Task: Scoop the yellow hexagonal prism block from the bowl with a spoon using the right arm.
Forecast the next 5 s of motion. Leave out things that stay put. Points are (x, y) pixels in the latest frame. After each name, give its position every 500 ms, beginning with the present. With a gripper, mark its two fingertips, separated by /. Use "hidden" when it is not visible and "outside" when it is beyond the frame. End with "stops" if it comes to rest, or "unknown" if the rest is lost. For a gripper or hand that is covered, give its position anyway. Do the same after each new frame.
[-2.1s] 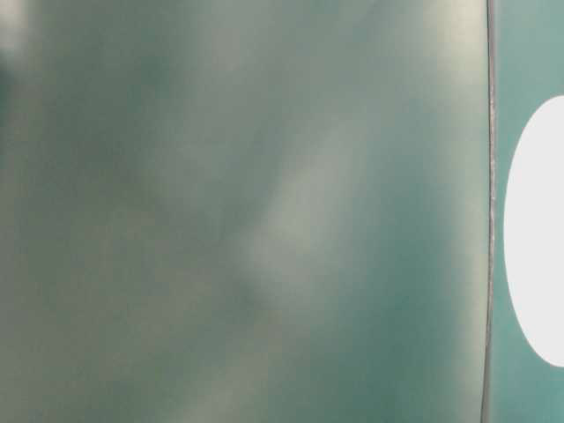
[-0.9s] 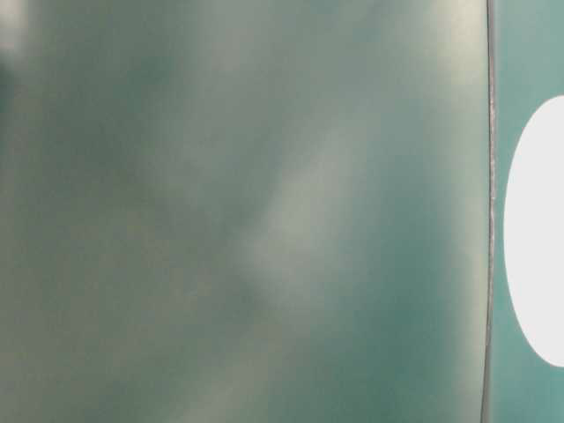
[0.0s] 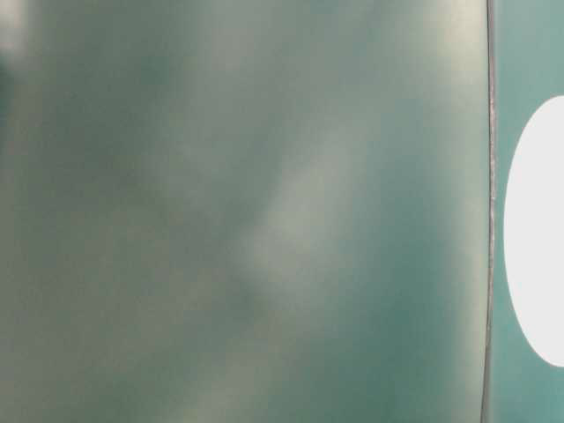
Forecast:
red plastic spoon: hidden hidden hidden hidden hidden (509, 58) (472, 107) (481, 136) (502, 132) (521, 126) (518, 107)
robot's right gripper: outside outside outside outside outside outside (428, 22)/(431, 41) (426, 81)/(436, 85) (461, 118)/(468, 110) (486, 107)/(482, 101) (523, 108)/(513, 102)

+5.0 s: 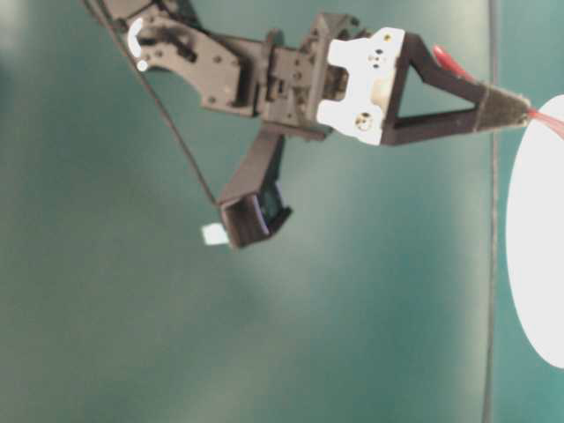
red plastic spoon: (518, 108) (520, 106) (517, 144) (518, 195) (508, 190) (502, 145) (508, 113) (514, 119) (522, 140) (520, 181) (514, 240)
robot's right gripper: (522, 108)/(512, 102) (545, 127)/(532, 118) (542, 166)/(529, 154) (512, 208)/(504, 191) (439, 175)/(439, 163) (451, 120)/(450, 105) (518, 121)/(509, 105) (542, 136)/(529, 119) (552, 167)/(539, 147) (537, 216)/(528, 192) (486, 243)/(483, 218)

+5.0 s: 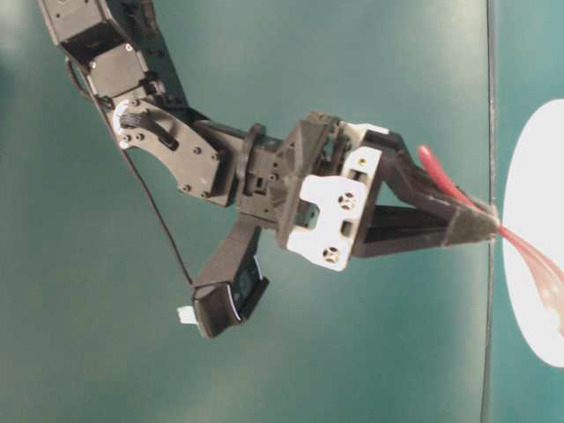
red plastic spoon: (516, 241) (486, 209) (465, 165) (451, 105) (472, 39) (542, 9) hidden hidden hidden hidden hidden
robot's right gripper: (487, 244)/(484, 219) (412, 202)/(415, 182) (416, 154)/(417, 138) (364, 87)/(368, 78) outside outside outside outside outside outside outside

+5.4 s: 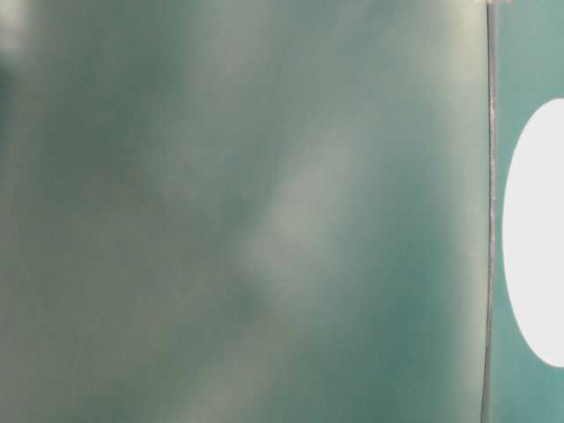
robot's right gripper: outside outside outside outside outside outside outside outside outside outside outside/(419, 12)

